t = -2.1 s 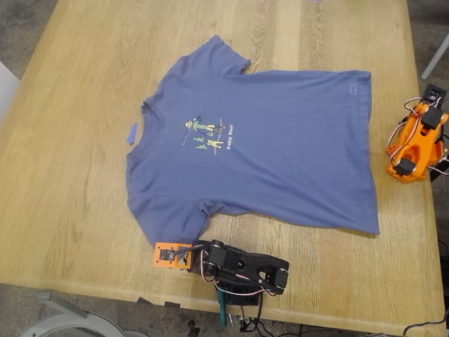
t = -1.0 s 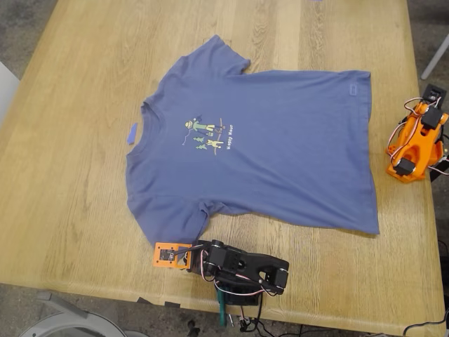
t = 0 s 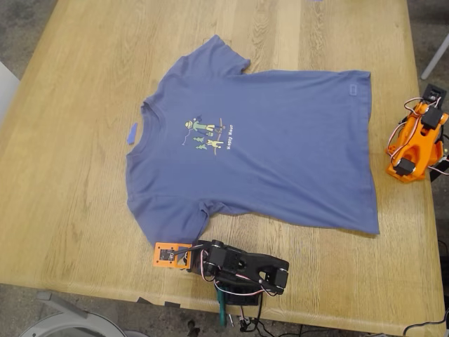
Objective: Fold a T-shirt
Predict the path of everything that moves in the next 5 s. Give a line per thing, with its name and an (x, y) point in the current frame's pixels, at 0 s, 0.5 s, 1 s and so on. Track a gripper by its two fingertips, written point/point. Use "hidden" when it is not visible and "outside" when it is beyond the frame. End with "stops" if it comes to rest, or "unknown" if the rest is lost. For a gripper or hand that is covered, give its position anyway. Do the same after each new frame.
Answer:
left gripper: (184, 263)/(188, 256) (184, 260)/(187, 253) (176, 261)/(181, 250) (168, 257)/(179, 237) (162, 250)/(180, 218) (164, 227)/(186, 195) (154, 210)/(175, 179) (144, 194)/(164, 164) (137, 193)/(155, 163) (131, 192)/(147, 163) (126, 188)/(142, 160)
right gripper: (411, 115)/(415, 111) (411, 115)/(414, 110) (399, 103)/(405, 99) (386, 99)/(398, 93) (373, 102)/(394, 91) (356, 112)/(370, 96) (326, 136)/(331, 118) (295, 161)/(293, 141) (280, 171)/(276, 153) (272, 176)/(269, 159) (273, 176)/(270, 159)

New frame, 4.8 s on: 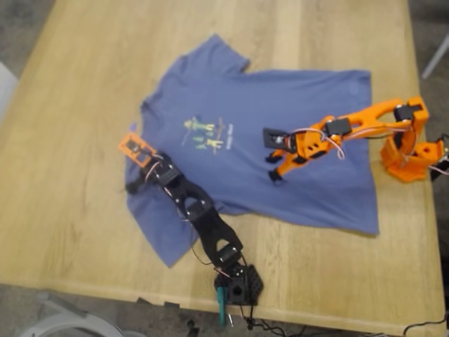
left gripper: (128, 189)/(144, 161) (123, 187)/(140, 159) (126, 182)/(140, 159) (129, 178)/(141, 159) (133, 174)/(142, 159) (142, 164)/(145, 159) (146, 160)/(149, 155) (148, 159)/(151, 154) (153, 159)/(155, 154) (161, 158)/(164, 153) (170, 156)/(173, 151)
right gripper: (271, 176)/(267, 159) (276, 175)/(274, 159) (275, 172)/(273, 157) (275, 172)/(274, 157) (276, 173)/(274, 157) (272, 171)/(272, 156) (270, 178)/(270, 162) (271, 186)/(270, 170) (267, 189)/(267, 173) (265, 189)/(264, 175) (262, 189)/(261, 177)

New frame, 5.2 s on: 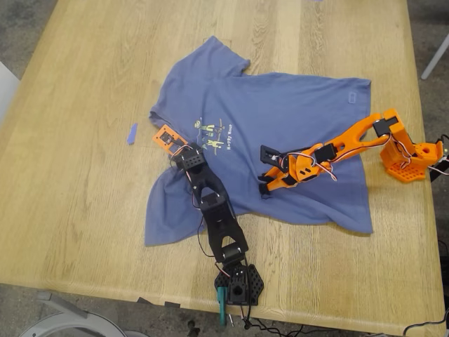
blue T-shirt: (253, 147) (254, 147) (254, 146) (256, 144) (261, 134) (272, 125) (282, 122) (287, 119) stops
left gripper: (173, 156)/(177, 151) (177, 157)/(180, 152) (183, 152)/(187, 148) (191, 143)/(196, 139) (207, 131)/(212, 128) (241, 123)/(247, 121) (279, 126)/(285, 126) (304, 134)/(310, 134) (317, 141)/(323, 142) (323, 149)/(328, 151) (319, 154)/(324, 158)
right gripper: (261, 190)/(260, 178) (268, 187)/(266, 179) (272, 184)/(270, 179) (270, 174)/(269, 169) (266, 143)/(265, 138) (273, 111)/(273, 106) (285, 96)/(286, 92) (297, 86)/(298, 82) (305, 84)/(307, 79) (311, 83)/(312, 79) (315, 83)/(317, 79)

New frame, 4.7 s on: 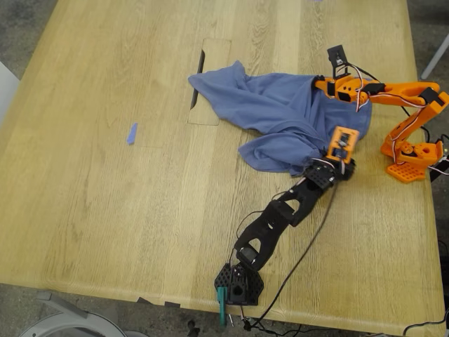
blue T-shirt: (289, 117) (289, 117) (289, 117) (289, 117) (289, 117) (289, 116) (287, 115) (285, 111) (281, 98) (281, 89) (295, 97)
left gripper: (325, 153)/(330, 155) (316, 155)/(320, 159) (312, 154)/(316, 158) (312, 150)/(316, 153) (310, 151)/(314, 154) (305, 150)/(309, 153) (298, 145)/(303, 148) (293, 136)/(298, 139) (287, 114)/(292, 117) (282, 89)/(288, 91) (276, 66)/(284, 68)
right gripper: (314, 82)/(315, 78) (316, 83)/(318, 79) (318, 84)/(319, 80) (318, 84)/(320, 80) (319, 83)/(320, 79) (319, 83)/(320, 79) (319, 80)/(320, 76) (317, 71)/(319, 67) (316, 47)/(319, 42) (323, 26)/(328, 20) (343, 15)/(349, 9)

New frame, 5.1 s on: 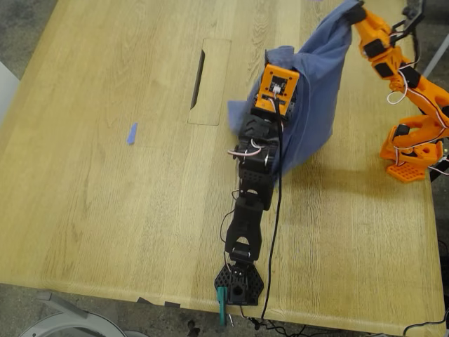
blue T-shirt: (297, 98) (294, 103) (290, 108) (286, 112) (318, 131) (349, 149) (360, 163) (342, 171) (323, 180) (307, 181) (296, 175)
left gripper: (274, 62)/(283, 63) (266, 68)/(276, 69) (258, 74)/(269, 75) (250, 80)/(262, 81) (293, 100)/(303, 105) (336, 121)/(344, 128) (352, 137)/(359, 145) (326, 147)/(333, 153) (300, 157)/(307, 161) (271, 143)/(279, 145) (244, 136)/(251, 135)
right gripper: (347, 13)/(353, 7) (354, 17)/(359, 10) (361, 20)/(365, 13) (368, 24)/(372, 15) (384, 39)/(387, 30) (401, 54)/(403, 45) (405, 70)/(405, 61) (388, 87)/(388, 79) (372, 105)/(371, 97) (341, 104)/(341, 96) (309, 97)/(311, 91)

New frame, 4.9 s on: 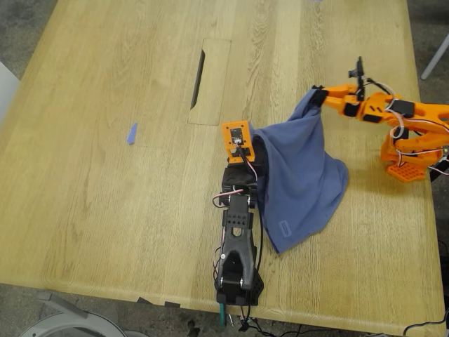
blue T-shirt: (297, 176) (290, 171) (278, 162) (266, 151) (260, 140) (256, 132) (255, 134) (263, 140) (270, 144) (274, 148) (271, 154)
left gripper: (247, 137)/(255, 136) (230, 133)/(238, 131) (212, 130)/(219, 128) (196, 126)/(203, 123) (190, 117)/(196, 114) (187, 112)/(192, 109) (188, 117)/(194, 114) (202, 125)/(208, 122) (220, 133)/(225, 130) (236, 142)/(241, 140) (251, 157)/(257, 157)
right gripper: (314, 98)/(315, 91) (292, 94)/(293, 88) (272, 87)/(274, 81) (254, 80)/(257, 74) (246, 70)/(249, 65) (247, 60)/(250, 54) (255, 65)/(256, 60) (270, 75)/(269, 70) (288, 86)/(286, 81) (307, 100)/(304, 97) (319, 115)/(315, 112)

